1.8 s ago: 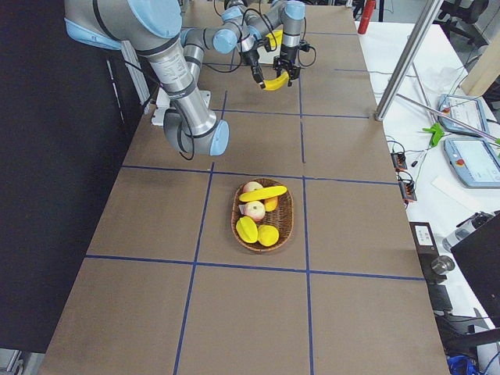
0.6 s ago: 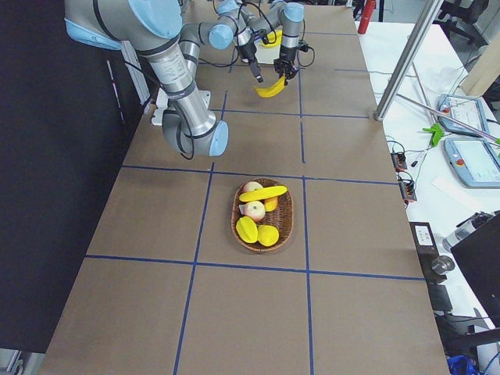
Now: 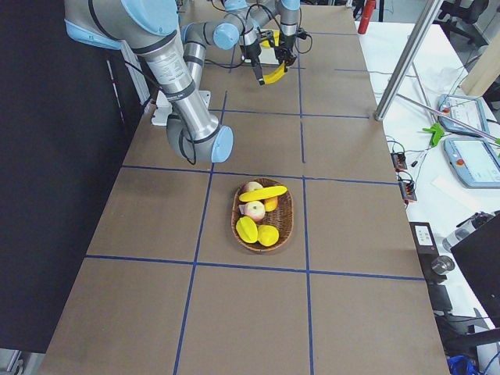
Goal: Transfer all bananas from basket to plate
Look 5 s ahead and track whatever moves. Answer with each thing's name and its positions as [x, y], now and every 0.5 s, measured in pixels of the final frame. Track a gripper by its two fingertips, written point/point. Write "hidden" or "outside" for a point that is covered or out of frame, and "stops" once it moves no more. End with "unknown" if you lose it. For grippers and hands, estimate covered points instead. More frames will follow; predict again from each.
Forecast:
curved yellow banana: [274, 75] [274, 62] [274, 50] [273, 37] stops
long yellow banana: [263, 193] [263, 193] [263, 193] [263, 193] [263, 193] [263, 193] [263, 193] [263, 189] [263, 185] [270, 165] [280, 134]
robot's left gripper: [280, 71]/[284, 73] [275, 49]/[278, 52] [269, 40]/[270, 43] [271, 40]/[272, 43] [274, 30]/[278, 37] [276, 29]/[279, 36] [276, 29]/[279, 36] [276, 29]/[279, 35] [275, 28]/[278, 34] [275, 28]/[279, 34] [278, 27]/[282, 31]
robot's right gripper: [260, 74]/[263, 84] [268, 89]/[272, 100] [272, 104]/[277, 115] [273, 108]/[279, 120] [271, 124]/[277, 136] [256, 158]/[263, 173] [248, 179]/[255, 197] [253, 185]/[258, 200] [258, 184]/[260, 191] [262, 167]/[264, 175] [276, 131]/[280, 138]

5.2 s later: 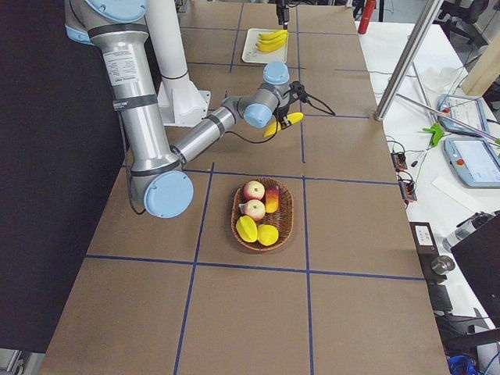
long yellow banana: [284, 123] [280, 106] [277, 89] [275, 81] [274, 76] [273, 72] [272, 72] [273, 70] [274, 68] [272, 61] [271, 55]
robot's left gripper: [280, 28]/[284, 33] [277, 41]/[283, 43] [277, 51]/[285, 50] [277, 68]/[286, 65] [269, 77]/[279, 76] [269, 79]/[277, 79] [272, 80]/[276, 79] [273, 80]/[277, 80] [279, 74]/[283, 74] [280, 61]/[282, 62] [275, 53]/[278, 54]
robot's right gripper: [279, 120]/[283, 127] [276, 102]/[279, 108] [268, 87]/[270, 93] [264, 76]/[265, 82] [264, 71]/[265, 77] [263, 71]/[264, 77] [262, 70]/[263, 78] [263, 62]/[266, 79] [272, 72]/[274, 90] [280, 98]/[282, 115] [282, 113]/[286, 129]

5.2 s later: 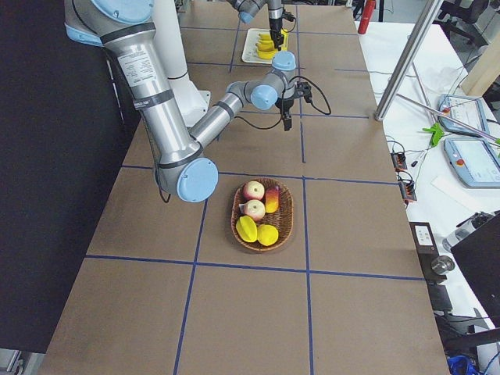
robot's left gripper: [276, 51]/[278, 53] [278, 36]/[283, 40] [282, 21]/[282, 27] [279, 5]/[276, 12] outside/[275, 2] outside stops
robot's right gripper: [282, 114]/[287, 129] [287, 120]/[292, 135] [292, 144]/[302, 159] [293, 175]/[306, 192] [280, 214]/[294, 236] [270, 237]/[276, 264] stops

